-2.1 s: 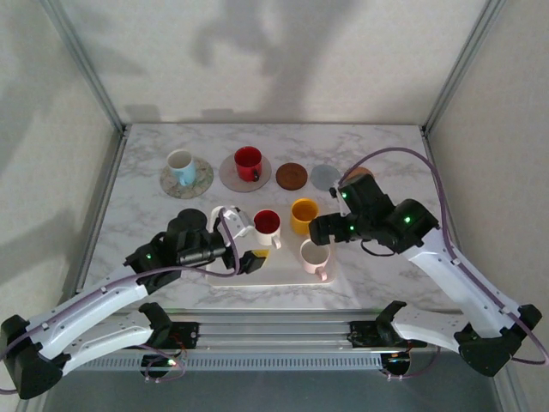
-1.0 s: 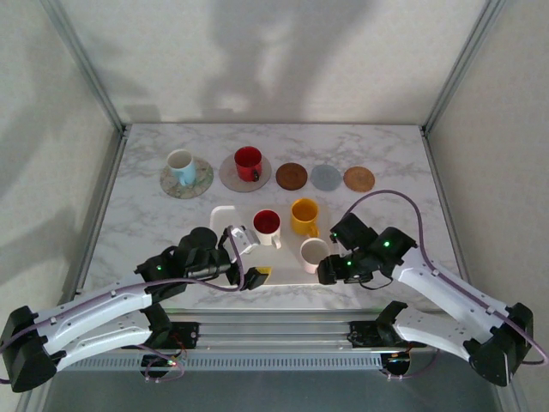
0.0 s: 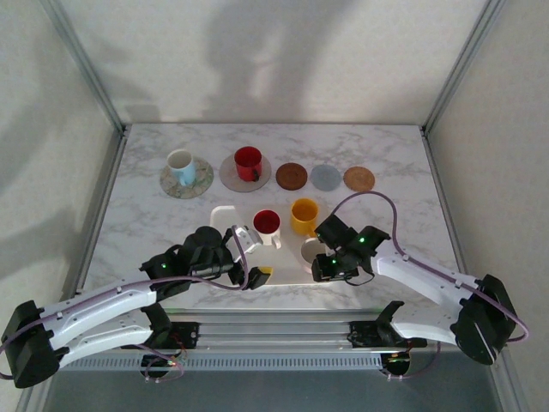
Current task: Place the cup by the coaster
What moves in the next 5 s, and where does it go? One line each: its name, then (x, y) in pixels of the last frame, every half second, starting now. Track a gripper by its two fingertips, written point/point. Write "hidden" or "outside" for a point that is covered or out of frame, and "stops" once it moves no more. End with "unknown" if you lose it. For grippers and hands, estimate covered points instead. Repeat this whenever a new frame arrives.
pale pink mug: (315, 257) (314, 257) (315, 257) (319, 257) (323, 256) (319, 236) (308, 205) (299, 179) (295, 170) (294, 163) (294, 162)
robot's left gripper: (255, 240)/(271, 267) (254, 239)/(271, 266) (254, 239)/(271, 266) (253, 239)/(269, 267) (248, 235)/(266, 262) (242, 216)/(264, 243) (234, 187)/(263, 209) (221, 174)/(252, 190) (228, 170)/(258, 184) (231, 172)/(259, 185) (235, 178)/(261, 193)
robot's right gripper: (318, 276)/(329, 275) (316, 278)/(328, 276) (316, 277)/(325, 275) (319, 278)/(324, 277) (324, 280)/(328, 279) (326, 268)/(330, 267) (310, 226)/(315, 224) (303, 202)/(308, 201) (296, 189)/(301, 188) (295, 181)/(299, 181) (297, 179)/(301, 178)

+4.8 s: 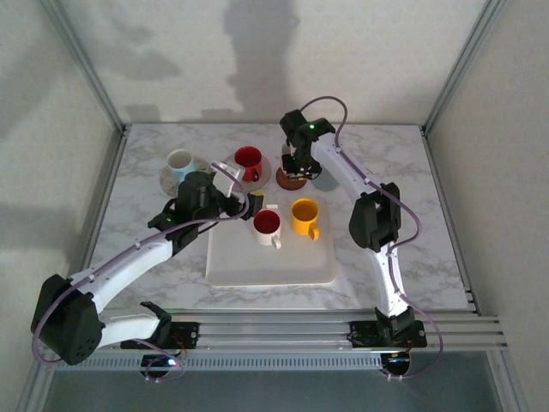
robot's left gripper: (234, 178)/(260, 193) (237, 179)/(263, 195) (240, 181)/(265, 196) (240, 181)/(265, 196) (240, 180)/(265, 196) (239, 179)/(264, 195) (238, 179)/(263, 195) (235, 178)/(261, 195) (231, 173)/(257, 192) (222, 176)/(249, 200) (222, 199)/(247, 223)
robot's right gripper: (295, 178)/(299, 177) (295, 179)/(299, 178) (296, 181)/(300, 180) (296, 180)/(300, 180) (295, 180)/(300, 180) (293, 181)/(301, 180) (290, 180)/(305, 178) (285, 173)/(311, 170) (286, 160)/(317, 157) (290, 173)/(323, 167) (304, 205)/(337, 197)

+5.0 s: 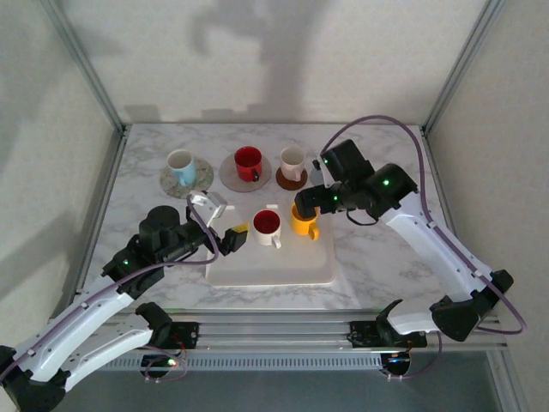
yellow mug: (305, 217) (305, 217) (305, 217) (305, 217) (305, 217) (305, 217) (305, 217) (305, 217) (305, 217) (311, 215) (325, 206)
robot's left gripper: (222, 199)/(247, 223) (227, 209)/(251, 232) (229, 213)/(253, 234) (231, 214)/(254, 235) (230, 217)/(254, 237) (230, 219)/(253, 240) (230, 219)/(253, 239) (229, 219)/(253, 240) (229, 219)/(252, 240) (230, 213)/(254, 234) (233, 199)/(258, 220)
robot's right gripper: (304, 205)/(337, 196) (308, 228)/(339, 222) (304, 233)/(331, 227) (301, 236)/(325, 231) (302, 241)/(320, 237) (305, 243)/(320, 240) (307, 239)/(320, 236) (309, 236)/(316, 235) (310, 236)/(314, 235) (317, 235)/(321, 234) (329, 234)/(333, 233)

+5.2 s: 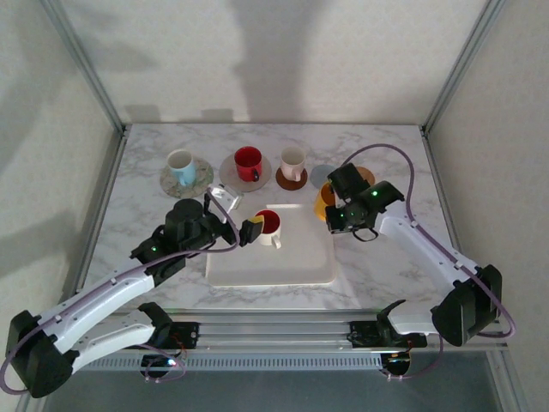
yellow mug: (330, 203) (332, 185) (333, 170) (330, 165) stops
robot's left gripper: (236, 195)/(261, 216) (244, 192)/(268, 212) (253, 185)/(275, 204) (258, 181)/(279, 201) (258, 182)/(279, 202) (258, 182)/(279, 202) (258, 183)/(279, 203) (258, 184)/(279, 204) (257, 184)/(278, 204) (254, 185)/(275, 206) (244, 178)/(267, 201)
robot's right gripper: (334, 224)/(339, 224) (337, 204)/(341, 204) (332, 187)/(336, 187) (331, 181)/(335, 181) (331, 187)/(335, 187) (332, 187)/(336, 186) (331, 182)/(335, 182) (330, 184)/(335, 183) (329, 185)/(337, 185) (326, 182)/(344, 182) (319, 169)/(350, 169)

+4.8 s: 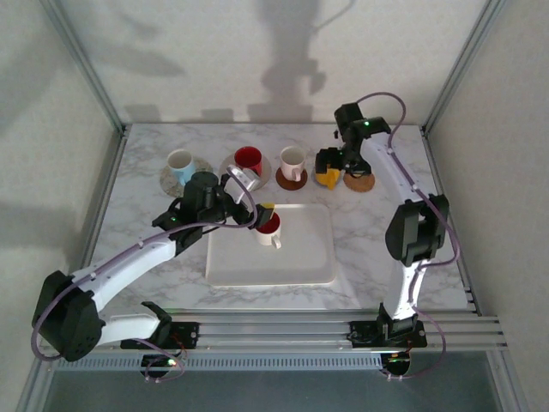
white mug with red inside: (268, 227) (268, 227) (268, 227) (268, 227) (268, 227) (268, 227) (268, 227) (268, 227) (270, 226) (275, 215) (293, 197)
robot's left gripper: (250, 182)/(272, 204) (227, 182)/(252, 205) (215, 206)/(239, 229) (215, 218)/(239, 241) (215, 221)/(238, 245) (215, 222)/(237, 246) (215, 222)/(237, 245) (215, 222)/(237, 246) (214, 222)/(237, 245) (214, 209)/(238, 233) (227, 195)/(250, 220)
robot's right gripper: (323, 172)/(353, 173) (311, 181)/(343, 178) (299, 217)/(330, 210) (279, 239)/(303, 232) (272, 248)/(287, 244) (273, 251)/(283, 249) (272, 249)/(279, 248) (274, 248)/(278, 247) (275, 248)/(280, 247) (279, 235)/(284, 234) (293, 218)/(298, 217)

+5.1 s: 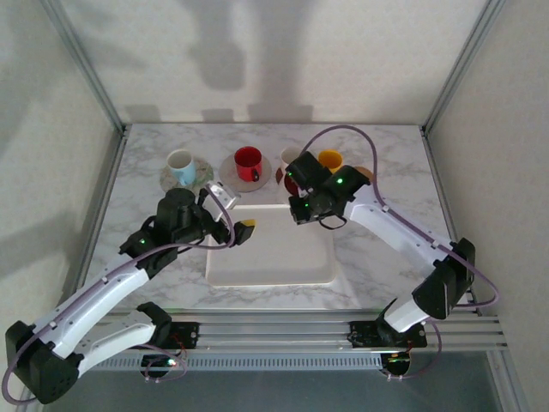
white mug with red inside: (297, 193) (332, 185) (366, 177) (367, 178) (366, 173) (365, 167) stops
robot's left gripper: (231, 195)/(253, 219) (248, 189)/(268, 215) (261, 187)/(279, 213) (266, 183)/(285, 207) (265, 183)/(285, 207) (267, 185)/(287, 208) stops
robot's right gripper: (299, 214)/(304, 213) (335, 203)/(340, 203) (362, 201)/(367, 201) (363, 200)/(367, 201) (361, 190)/(365, 190) stops

